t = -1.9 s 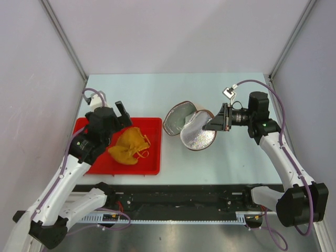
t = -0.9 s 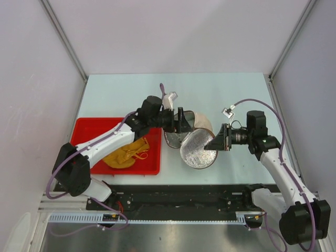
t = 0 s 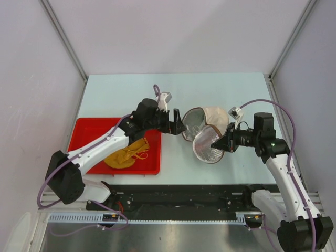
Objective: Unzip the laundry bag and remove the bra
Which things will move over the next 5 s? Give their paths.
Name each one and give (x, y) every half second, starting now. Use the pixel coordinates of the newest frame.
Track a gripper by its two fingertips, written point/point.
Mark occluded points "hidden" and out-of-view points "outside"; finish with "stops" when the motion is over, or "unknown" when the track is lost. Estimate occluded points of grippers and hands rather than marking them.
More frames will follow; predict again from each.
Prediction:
pink laundry bag with silver lining: (206, 133) (203, 135) (201, 130) (201, 130) (197, 128) (197, 124) (210, 122) (218, 128) (218, 131) (224, 130) (217, 131)
pale white bra: (195, 123) (191, 126) (189, 127) (189, 127) (189, 128) (191, 128) (198, 126) (205, 129) (208, 128) (212, 126) (206, 128)
robot's left gripper: (172, 125)/(186, 128) (183, 117)/(193, 119) (180, 118)/(180, 118) (181, 121)/(181, 121) (183, 121)/(183, 121) (185, 124)/(185, 124) (187, 119)/(193, 120) (185, 110)/(196, 113) (205, 140)/(212, 140) (211, 137)/(218, 136) (206, 130)/(211, 128)
robot's right gripper: (212, 145)/(212, 144) (211, 147)/(211, 146) (216, 135)/(221, 133) (215, 119)/(233, 117) (193, 133)/(210, 135) (196, 128)/(205, 129) (211, 127)/(211, 127) (218, 132)/(218, 132) (218, 133)/(218, 133) (223, 131)/(223, 131) (218, 130)/(218, 130)

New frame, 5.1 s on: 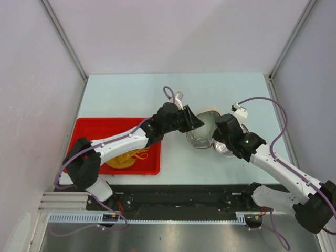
pink laundry bag with silver lining: (215, 132) (214, 133) (213, 133) (214, 133) (214, 133) (215, 133) (215, 133) (216, 133) (219, 132) (221, 131) (246, 117)
pale white bra: (204, 129) (202, 129) (202, 130) (204, 129) hidden (208, 128) (198, 121) (141, 115) (114, 137) (105, 146) (104, 147)
robot's left gripper: (199, 125)/(204, 124) (200, 125)/(204, 123) (203, 124)/(212, 122) (202, 132)/(213, 131) (210, 134)/(210, 134) (210, 125)/(210, 125) (193, 112)/(193, 112) (130, 118)/(130, 118) (103, 140)/(103, 140) (99, 130)/(112, 118) (120, 115)/(137, 110)
robot's right gripper: (216, 131)/(216, 131) (215, 132)/(215, 132) (213, 132)/(213, 132) (212, 131)/(212, 131) (211, 131)/(211, 131) (218, 131)/(218, 131) (217, 133)/(217, 133) (216, 133)/(216, 133) (221, 131)/(221, 131) (224, 131)/(224, 131) (246, 104)/(256, 115)

